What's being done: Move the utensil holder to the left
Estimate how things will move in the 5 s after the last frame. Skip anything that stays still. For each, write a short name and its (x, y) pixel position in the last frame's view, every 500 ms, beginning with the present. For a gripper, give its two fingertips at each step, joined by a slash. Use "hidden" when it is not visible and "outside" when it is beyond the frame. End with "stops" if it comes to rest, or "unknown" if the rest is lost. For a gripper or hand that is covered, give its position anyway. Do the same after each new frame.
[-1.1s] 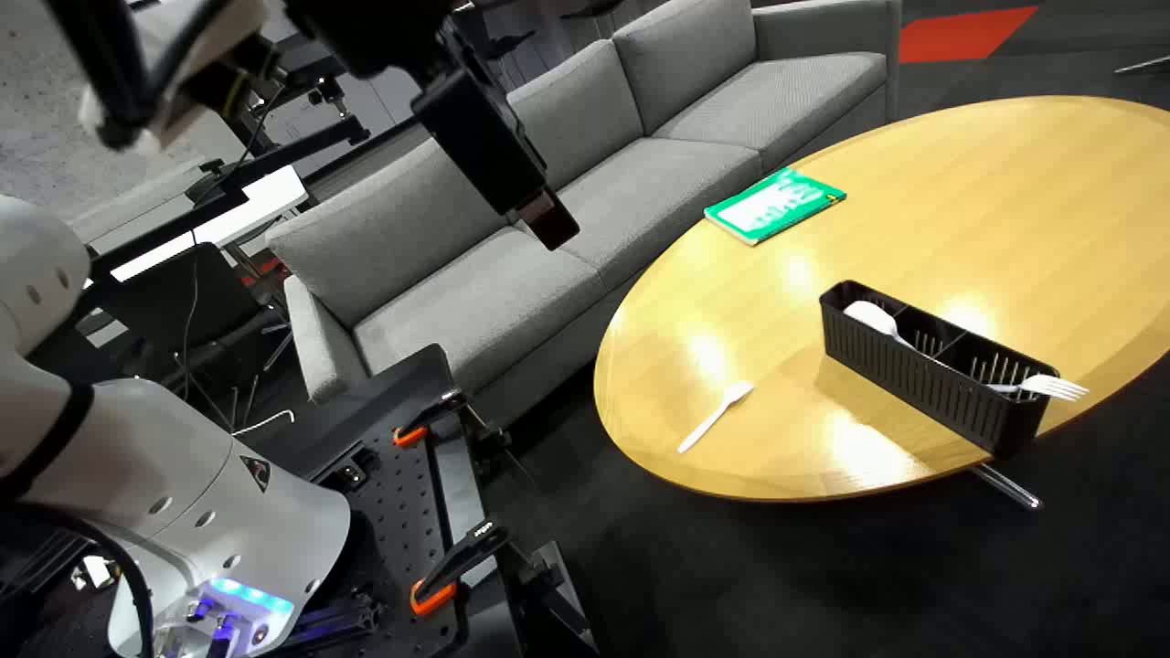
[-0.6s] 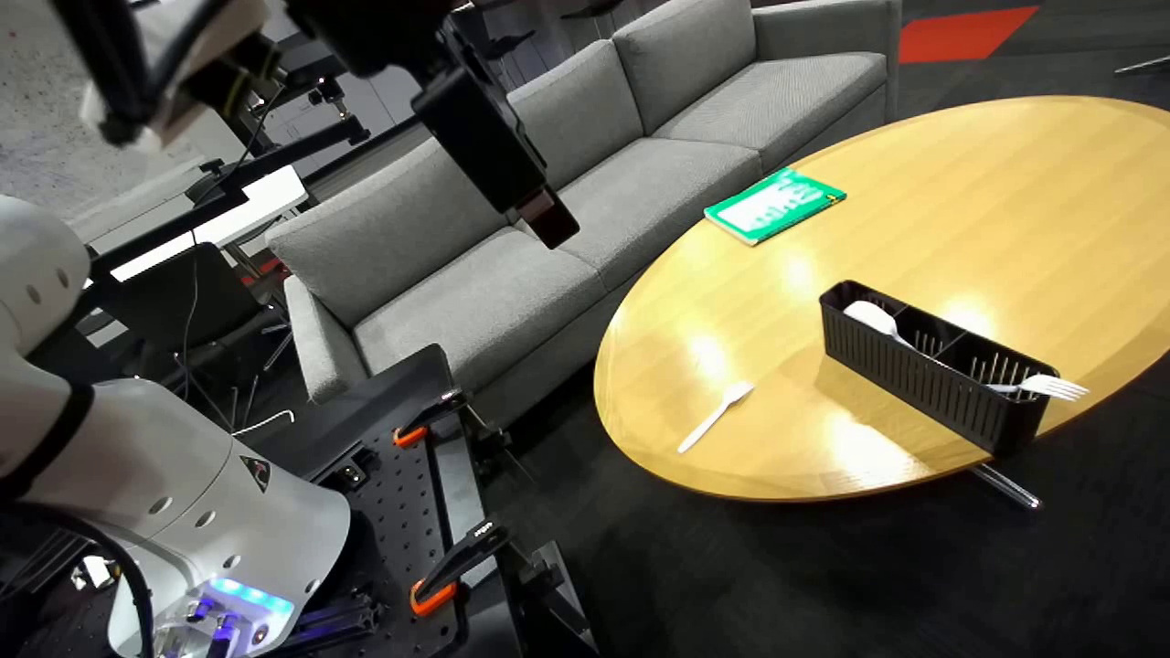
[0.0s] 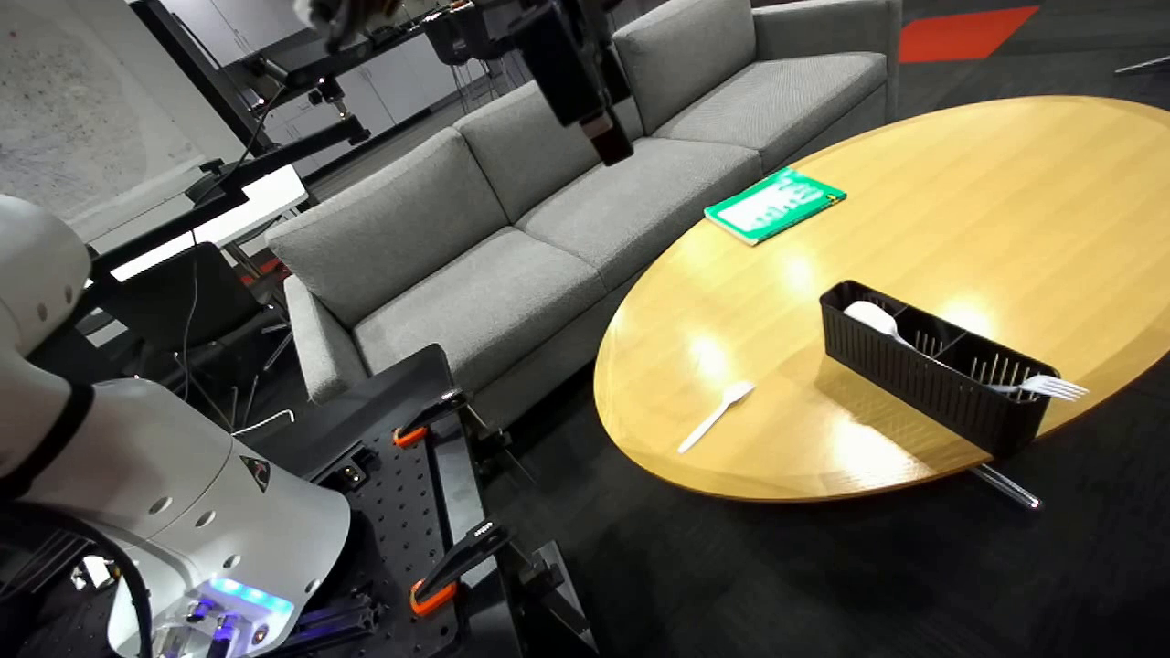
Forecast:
gripper: (622, 155)/(621, 101) (760, 174)/(781, 113) (815, 233)/(855, 176) (831, 292)/(875, 239) (835, 299)/(881, 248) (856, 333)/(906, 285) (877, 363)/(930, 319) (884, 384)/(939, 343) (900, 387)/(931, 364) (919, 375)/(921, 373) (919, 364)/(921, 363)

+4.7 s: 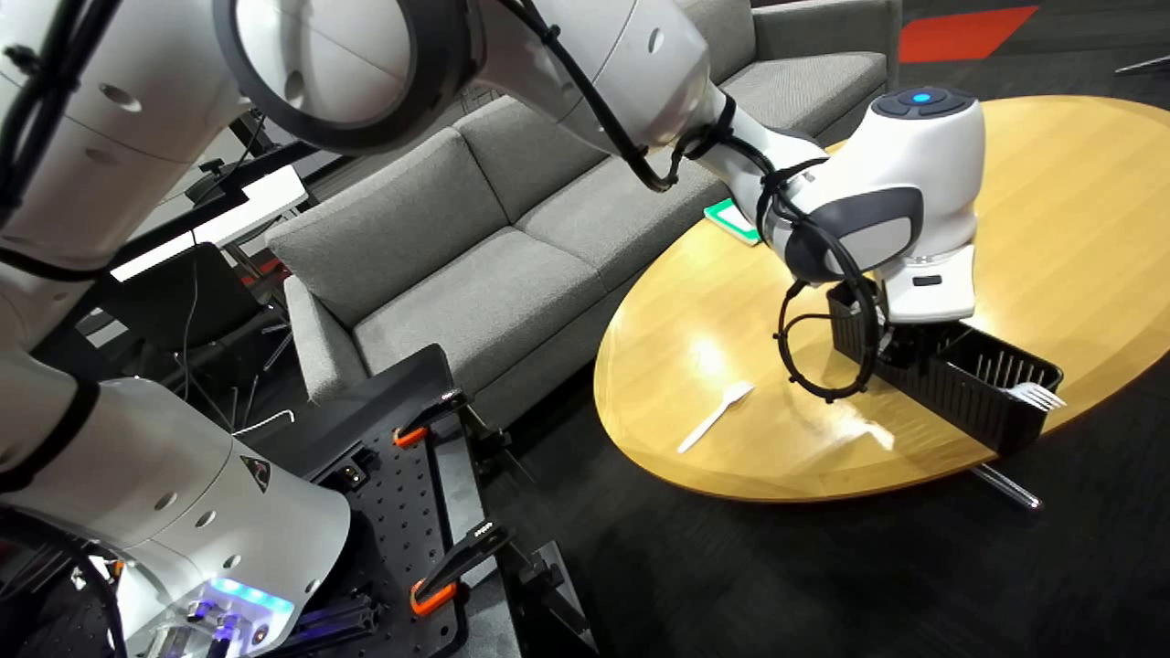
black utensil holder: (941, 366) (926, 342) (834, 307) (743, 277) (688, 263) (684, 270) (689, 276) (694, 281) stops
gripper: (919, 374)/(921, 373) (913, 353)/(914, 351) (825, 316)/(826, 315) (721, 282)/(722, 281) (684, 266)/(685, 265) (687, 278)/(687, 276) (693, 286)/(693, 285) (700, 288)/(700, 287) (703, 292)/(703, 288) (707, 291)/(707, 267) (695, 276)/(696, 239)

